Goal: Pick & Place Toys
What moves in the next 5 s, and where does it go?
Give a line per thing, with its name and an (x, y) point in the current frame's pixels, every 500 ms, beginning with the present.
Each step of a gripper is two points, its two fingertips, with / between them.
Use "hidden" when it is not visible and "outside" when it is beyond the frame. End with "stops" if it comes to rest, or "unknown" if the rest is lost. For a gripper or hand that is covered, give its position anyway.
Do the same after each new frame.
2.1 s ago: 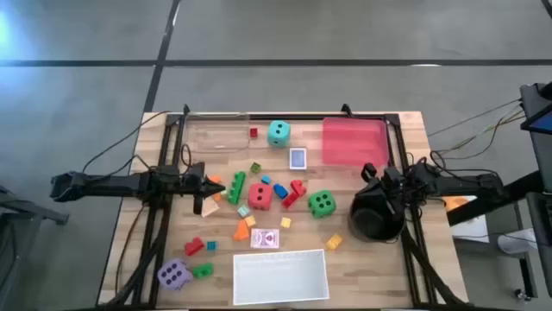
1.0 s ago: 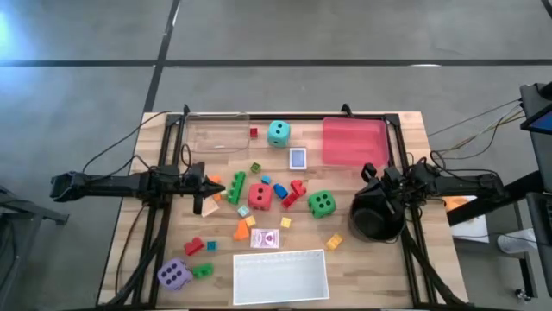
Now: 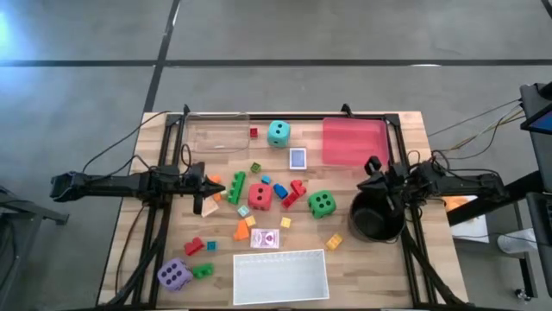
robot's left gripper: (226, 190)/(226, 190) (226, 189)/(226, 189) (224, 176)/(224, 176) (228, 165)/(228, 165) (231, 170)/(234, 171) (232, 176)/(242, 180) (231, 179)/(242, 184) (228, 183)/(239, 187) (228, 183)/(240, 188) (229, 188)/(238, 192) (233, 189)/(239, 192)
robot's right gripper: (357, 186)/(357, 186) (348, 172)/(348, 171) (336, 167)/(336, 166) (326, 165)/(326, 165) (327, 163)/(327, 163) stops

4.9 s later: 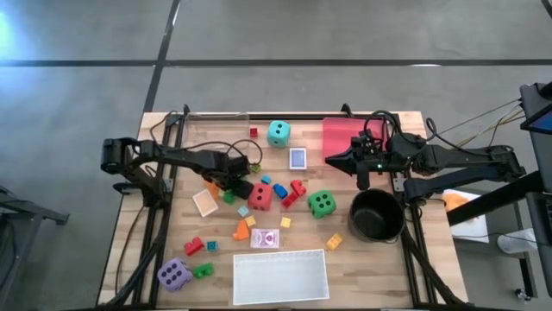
long green building block: (234, 188) (235, 183) (238, 179) (248, 206) (255, 235) (260, 260) (262, 268) (264, 276) (264, 278) stops
robot's left gripper: (233, 189)/(239, 191) (235, 183)/(240, 186) (238, 173)/(241, 177) (249, 204)/(250, 211) (253, 236)/(253, 245) (260, 267)/(259, 276) (262, 275)/(262, 284) (265, 273)/(265, 282) (266, 270)/(266, 279) (266, 274)/(264, 283) (268, 271)/(261, 276)

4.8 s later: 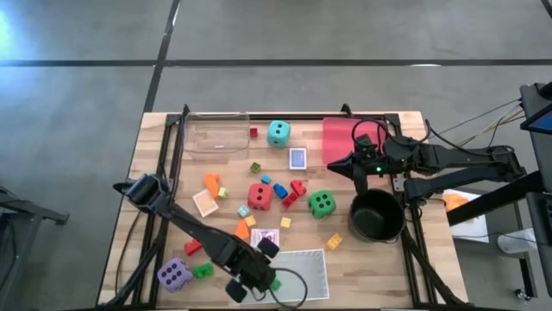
long green building block: (264, 279) (268, 282) (268, 276) (265, 278) (260, 270) (249, 182) (247, 138) (279, 126) stops
robot's left gripper: (266, 271)/(261, 279) (273, 275)/(266, 280) (268, 269)/(266, 278) (263, 275)/(263, 284) (258, 264)/(258, 273) (244, 182)/(248, 189) (245, 141)/(250, 145) (282, 126)/(284, 130) (287, 126)/(287, 130) stops
robot's right gripper: (327, 167)/(327, 167) (327, 167)/(327, 167) (327, 167)/(327, 167) (327, 167)/(327, 167) (327, 167)/(327, 167) (327, 167)/(327, 167) (327, 166)/(327, 166) (322, 139)/(322, 138) (287, 146)/(288, 140) (273, 141)/(275, 130) (275, 137)/(276, 132)

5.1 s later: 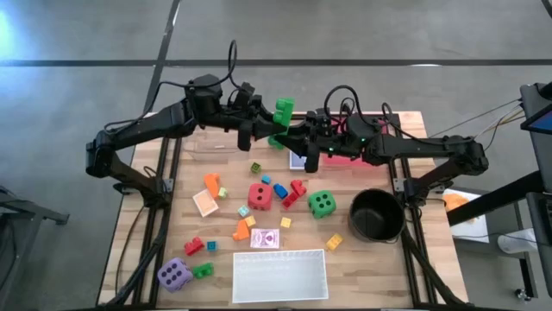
long green building block: (280, 124) (312, 121) (343, 118) (350, 124) (343, 136) (342, 144) (342, 149) (341, 152) stops
robot's left gripper: (287, 122)/(286, 128) (275, 124)/(275, 137) (254, 134)/(258, 145) (251, 134)/(255, 145) (248, 137)/(252, 147) (247, 135)/(253, 146) (247, 135)/(253, 145) (247, 135)/(253, 145) (247, 135)/(253, 145) (247, 135)/(253, 145) (240, 130)/(245, 142)
robot's right gripper: (275, 138)/(276, 132) (291, 133)/(292, 128) (338, 122)/(344, 121) (350, 130)/(356, 128) (345, 146)/(349, 141) (345, 152)/(348, 147) (343, 157)/(346, 152) (344, 160)/(347, 155) (340, 161)/(345, 155) (338, 163)/(347, 152) (340, 156)/(349, 144)

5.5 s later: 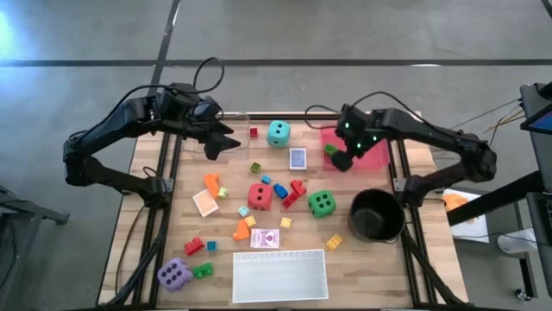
large green die: (322, 204) (322, 204) (322, 204) (322, 204) (322, 204) (321, 204) (319, 205) (316, 206) (314, 211) (312, 216) (310, 220)
robot's right gripper: (334, 166)/(344, 157) (323, 189)/(336, 181) (321, 194)/(334, 186) (320, 194)/(333, 186) (319, 196)/(335, 187) (316, 202)/(331, 193) (312, 206)/(326, 197) (316, 204)/(320, 201) (314, 201)/(318, 199) (309, 197)/(311, 193) (315, 218)/(314, 213)

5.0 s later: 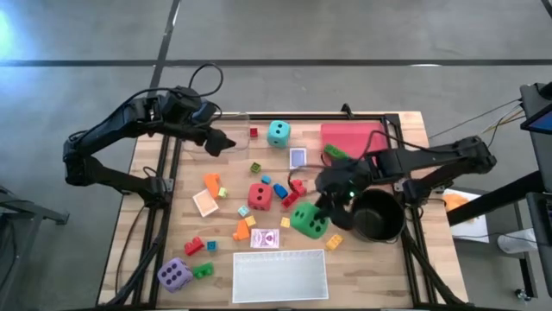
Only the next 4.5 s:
large green die: (310, 220) (306, 244) (304, 259) (304, 264) (304, 268) (302, 273) stops
robot's left gripper: (224, 137)/(235, 144) (216, 144)/(225, 152) (203, 152)/(209, 161) stops
robot's right gripper: (315, 218)/(314, 213) (317, 248)/(315, 242) (310, 259)/(307, 253) (309, 277)/(308, 271) (306, 277)/(306, 271) (306, 277)/(304, 272) (306, 283)/(302, 279) stops

